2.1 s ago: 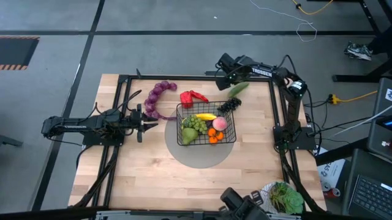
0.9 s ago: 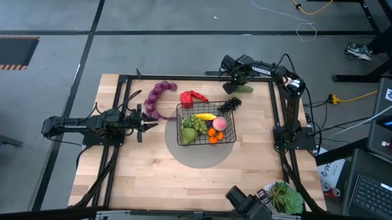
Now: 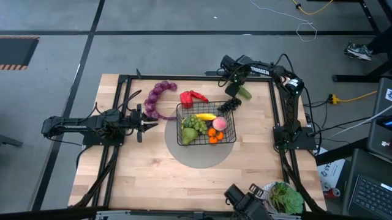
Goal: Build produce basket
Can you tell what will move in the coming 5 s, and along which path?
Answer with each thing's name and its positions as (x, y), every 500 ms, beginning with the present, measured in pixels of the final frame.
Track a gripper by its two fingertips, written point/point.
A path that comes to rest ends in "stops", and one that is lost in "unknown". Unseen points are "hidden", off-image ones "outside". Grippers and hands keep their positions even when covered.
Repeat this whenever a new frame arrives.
green cucumber: (242, 91) (243, 94) (239, 88) (230, 85) (202, 93) (203, 112) (207, 121) (208, 124) (210, 126) (210, 130) (210, 134)
robot's right gripper: (235, 90)/(239, 85) (235, 94)/(240, 89) (236, 93)/(238, 91) (225, 81)/(227, 79) (196, 95)/(195, 93) (198, 114)/(198, 112) (205, 124)/(205, 120) (206, 126)/(206, 123) (207, 131)/(207, 128) (208, 132)/(207, 127) (206, 128)/(206, 121)

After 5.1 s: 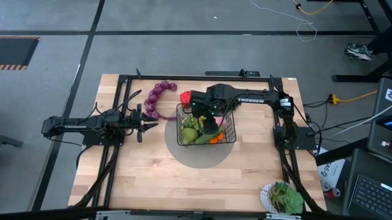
red chili pepper: hidden hidden (199, 96) (199, 96) (199, 96) (199, 96) (200, 98) (201, 99) (205, 98) (207, 94) (206, 89)
robot's right gripper: (206, 124)/(205, 117) (197, 99)/(198, 92) (193, 80)/(198, 76) (194, 90)/(197, 86) (196, 94)/(200, 91) (196, 94)/(200, 91) (197, 97)/(199, 93) (198, 100)/(200, 96) (204, 98)/(206, 93) (205, 95)/(205, 94) (203, 87)/(203, 87)

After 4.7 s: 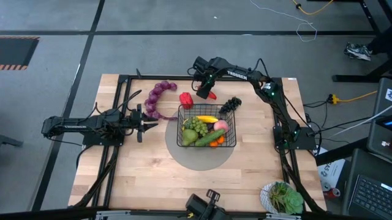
red chili pepper: (207, 92) (206, 91) (208, 97) (208, 104) (206, 112) (204, 120) (202, 124) stops
robot's right gripper: (204, 91)/(204, 91) (204, 87)/(204, 87) (205, 92)/(205, 92) (203, 102)/(203, 102) (203, 113)/(203, 113) (201, 113)/(201, 113) (202, 119)/(202, 117) (204, 112)/(205, 108) (197, 92)/(198, 88) (181, 84)/(182, 80) (179, 82)/(181, 79)

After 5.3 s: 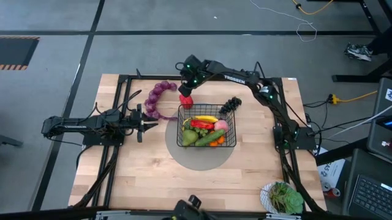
red bell pepper: (186, 100) (186, 100) (187, 101) (187, 101) (186, 101) (189, 100) (202, 98) (224, 93) (225, 94) (228, 94) (237, 95)
robot's right gripper: (181, 90)/(183, 88) (185, 93)/(187, 91) (189, 98)/(191, 96) (208, 92)/(211, 90) (179, 92)/(180, 90) (179, 99)/(180, 97) (196, 96)/(199, 94) (219, 90)/(222, 88) (218, 89)/(221, 86) (230, 86)/(233, 83) (221, 86)/(224, 85)

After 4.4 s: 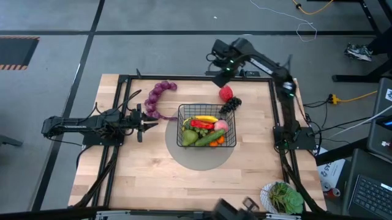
red bell pepper: (226, 94) (235, 95) (244, 97) (251, 98) stops
robot's right gripper: (224, 83)/(227, 80) (222, 85)/(226, 84) (217, 91)/(219, 90) (248, 100)/(251, 98) (251, 101)/(254, 98) (242, 101)/(244, 98) (242, 102)/(244, 99) (252, 94)/(253, 90) (251, 93)/(250, 89) (249, 105)/(250, 100) (245, 104)/(246, 95)

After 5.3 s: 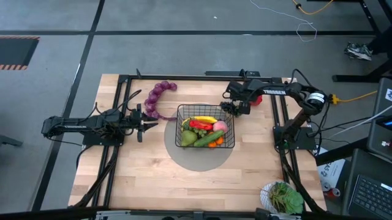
red bell pepper: (254, 100) (256, 100) (259, 103) (262, 103) (262, 103) (262, 103) (262, 104) (262, 105) hidden hidden hidden
robot's right gripper: (245, 102)/(247, 93) (247, 102)/(248, 96) (250, 99)/(250, 99) (255, 97)/(256, 97) (263, 99)/(263, 99) (263, 97)/(263, 97) (258, 104)/(264, 102) (255, 110)/(267, 108) (248, 106)/(260, 104) (246, 106)/(258, 105) (255, 102)/(267, 103)

